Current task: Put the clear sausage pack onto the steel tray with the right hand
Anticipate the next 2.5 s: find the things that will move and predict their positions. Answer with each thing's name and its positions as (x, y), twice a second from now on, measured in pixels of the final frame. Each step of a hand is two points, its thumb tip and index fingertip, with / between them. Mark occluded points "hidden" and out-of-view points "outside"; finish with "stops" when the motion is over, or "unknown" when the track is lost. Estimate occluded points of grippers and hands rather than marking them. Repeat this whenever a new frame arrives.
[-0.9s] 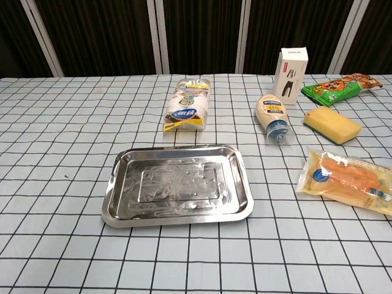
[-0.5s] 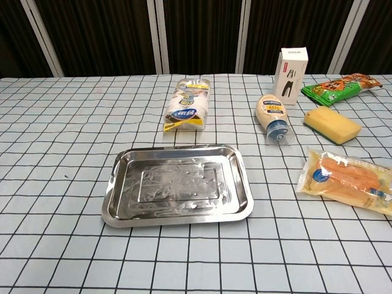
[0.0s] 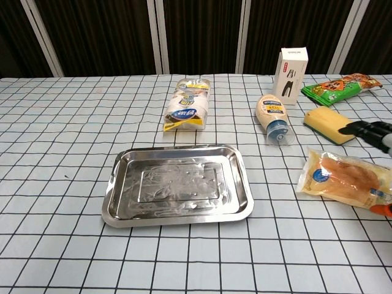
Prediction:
clear sausage pack: (348, 181) (348, 181) (347, 182) (317, 161) (237, 151) (186, 169)
right robot hand: (371, 209)/(339, 130) (346, 206)/(318, 137) (339, 192)/(321, 152) (307, 170)/(291, 135) (231, 159)/(219, 126) (182, 175)/(163, 121)

